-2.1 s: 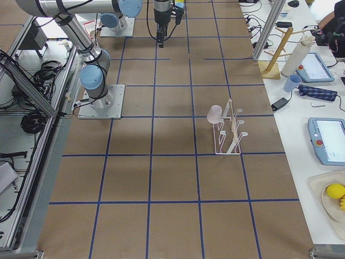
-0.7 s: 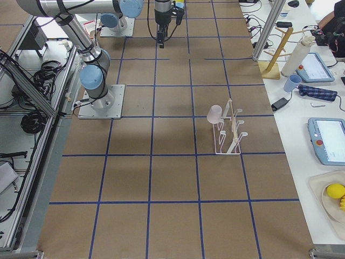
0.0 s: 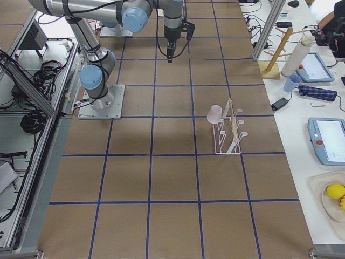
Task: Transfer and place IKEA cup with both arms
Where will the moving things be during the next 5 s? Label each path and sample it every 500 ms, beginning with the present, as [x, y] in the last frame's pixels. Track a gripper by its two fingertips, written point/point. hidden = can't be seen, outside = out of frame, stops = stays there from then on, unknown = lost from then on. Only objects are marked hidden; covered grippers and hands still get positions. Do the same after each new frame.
pale pink cup: [215, 114] [215, 114] [215, 114] [215, 114] [215, 114] [215, 114] [215, 114] [215, 113] [212, 110] [207, 103] [200, 85]
robot's right gripper: [173, 49]/[169, 60] [184, 65]/[184, 78] [196, 82]/[198, 95] [204, 92]/[210, 104] [210, 98]/[215, 111] [213, 103]/[218, 116] [214, 105]/[219, 118] [214, 107]/[218, 116] [214, 106]/[218, 115] [209, 97]/[212, 106] [201, 84]/[205, 94]

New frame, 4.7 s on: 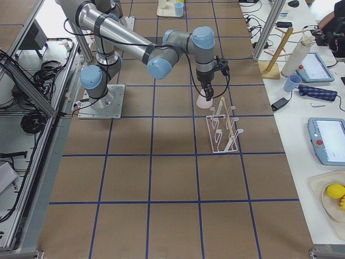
pale pink cup: [204, 99] [196, 73] [188, 46] [183, 27] [181, 18] [179, 8] [178, 3] stops
robot's left gripper: outside outside outside outside outside [172, 2]/outside [172, 5]/outside [174, 8]/outside [177, 11]/outside stops
robot's right gripper: [205, 92]/[209, 101] [197, 76]/[200, 85] [191, 43]/[190, 53] [185, 11]/[182, 22] outside/[177, 6] outside/[176, 5] outside/[179, 9] stops

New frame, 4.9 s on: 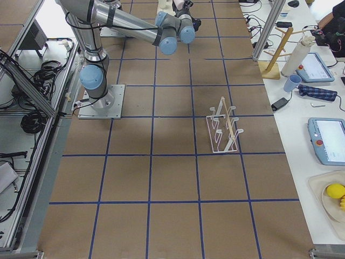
pale pink cup: [178, 4] [179, 4] [179, 4] [179, 4] [179, 5] [178, 6] [173, 5] [166, 3] hidden hidden hidden
robot's left gripper: [178, 11]/outside [180, 11]/[181, 2] [180, 10]/[181, 4] [182, 5]/[182, 5] [182, 4]/[182, 4] [181, 4]/[181, 4] [173, 6]/[173, 6] [166, 2]/[166, 2] outside stops
robot's right gripper: [185, 1]/[179, 9] [185, 1]/[179, 10] [185, 2]/[179, 10] [185, 2]/[179, 10] [187, 1]/[178, 11] [196, 2]/[184, 13] [197, 18]/[186, 30] [189, 35]/[180, 48] [185, 45]/[177, 57] [180, 45]/[175, 55] [179, 42]/[174, 53]

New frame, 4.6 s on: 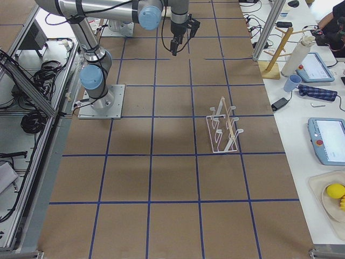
robot's left gripper: outside outside [165, 0]/[165, 0] [165, 1]/[165, 2] [165, 3]/[165, 3] [165, 4]/[164, 4] [166, 2]/[165, 3] outside outside outside outside
robot's right gripper: [180, 44]/[174, 55] [178, 42]/[175, 52] [175, 37]/[172, 48] [171, 35]/[170, 46] [169, 37]/[167, 48] stops

